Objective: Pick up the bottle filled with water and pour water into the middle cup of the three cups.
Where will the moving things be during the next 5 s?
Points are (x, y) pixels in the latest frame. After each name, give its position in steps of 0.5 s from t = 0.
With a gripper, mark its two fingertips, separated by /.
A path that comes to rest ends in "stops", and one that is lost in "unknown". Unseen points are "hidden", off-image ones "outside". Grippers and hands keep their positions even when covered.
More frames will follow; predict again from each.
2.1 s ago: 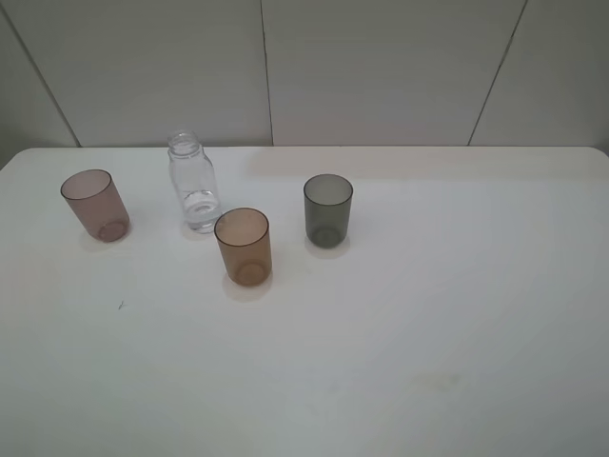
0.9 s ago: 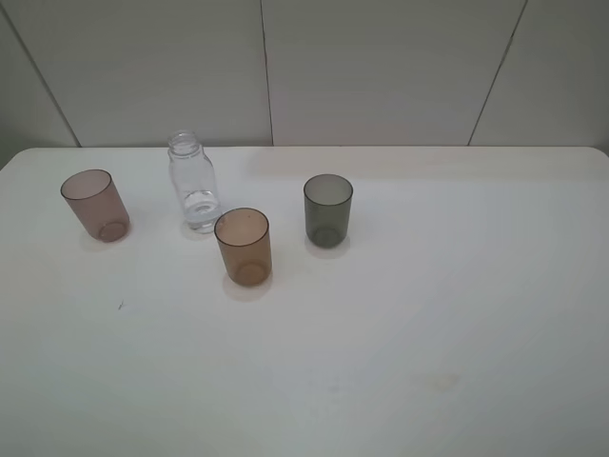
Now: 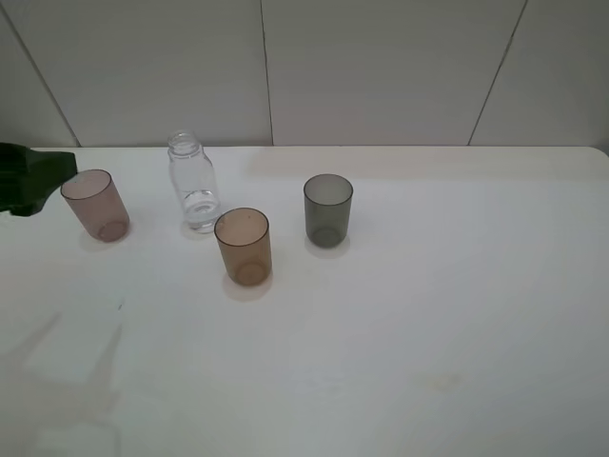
black robot gripper: (76, 163)/(8, 155) (139, 176)/(74, 167) (163, 194)/(103, 184) (183, 204)/(128, 193) (208, 189)/(154, 176) (215, 184)/(163, 172) (220, 190)/(169, 178) (226, 190)/(176, 177) (232, 184)/(182, 172) (237, 184)/(187, 172) (234, 186)/(190, 175)

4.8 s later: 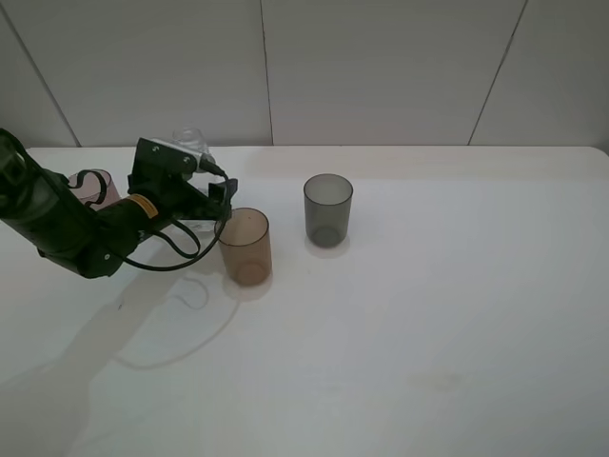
clear plastic bottle: (197, 183) (200, 182) (198, 179) (181, 157) (162, 147) (130, 193) (117, 213) (127, 210) (140, 206) (147, 199) (149, 187)
black robot gripper: (238, 186)/(189, 173) (230, 187)/(191, 177) (229, 185)/(190, 174) (213, 167)/(168, 152) (202, 164)/(144, 137) (165, 219)/(117, 172) (147, 240)/(119, 181) (154, 242)/(134, 178) (163, 241)/(149, 174) (168, 237)/(159, 169) (165, 228)/(161, 157)

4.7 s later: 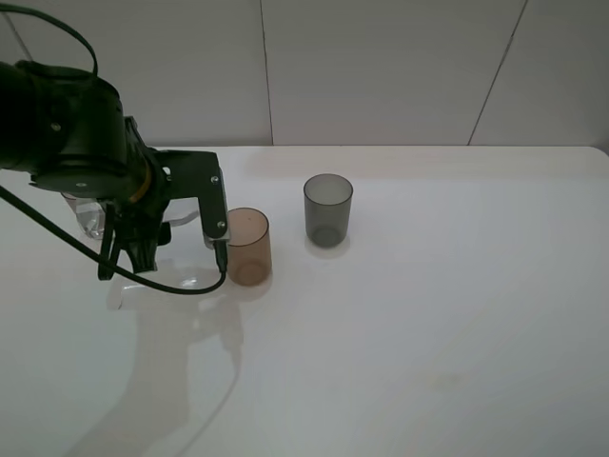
clear plastic bottle: (147, 195) (149, 181) (152, 175) (152, 173) (153, 171) (155, 167) (157, 162) (163, 156) (164, 153) (168, 148) (171, 145)
black robot gripper: (167, 233)/(160, 165) (164, 223)/(163, 151) (162, 217)/(163, 140) (161, 215)/(164, 137) (159, 216)/(167, 137) (158, 214)/(172, 136) (158, 210)/(178, 132) (164, 203)/(187, 128) (161, 200)/(191, 127) (159, 193)/(195, 122) (156, 187)/(200, 121)

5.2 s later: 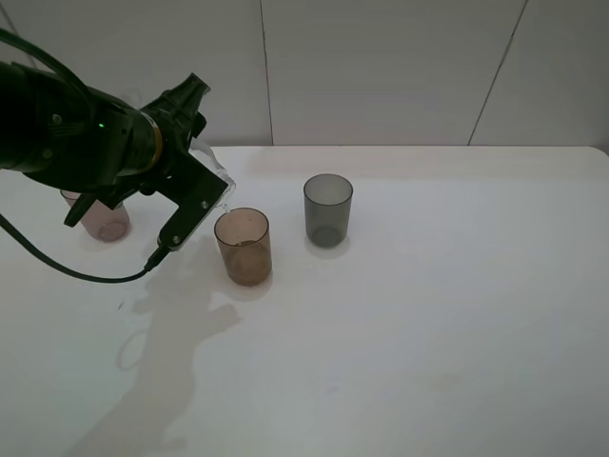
clear plastic bottle: (172, 145) (172, 145) (172, 151) (179, 155) (160, 136) (177, 130) (203, 154) (207, 166) (211, 177) (205, 180) (203, 182)
black robot gripper: (155, 185)/(202, 122) (155, 185)/(202, 122) (162, 194)/(201, 125) (197, 186)/(182, 124) (197, 157)/(146, 126) (216, 144)/(163, 129) (239, 162)/(192, 151) (243, 174)/(196, 159) (247, 185)/(201, 167) (247, 175)/(190, 154) (188, 128)/(128, 108)

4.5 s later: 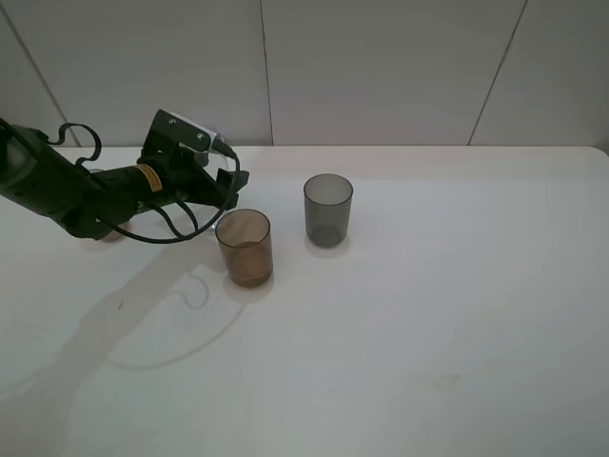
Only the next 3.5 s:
black robot gripper: (249, 177)/(192, 156) (191, 130)/(130, 110) (132, 83)/(68, 63) outside outside outside outside outside

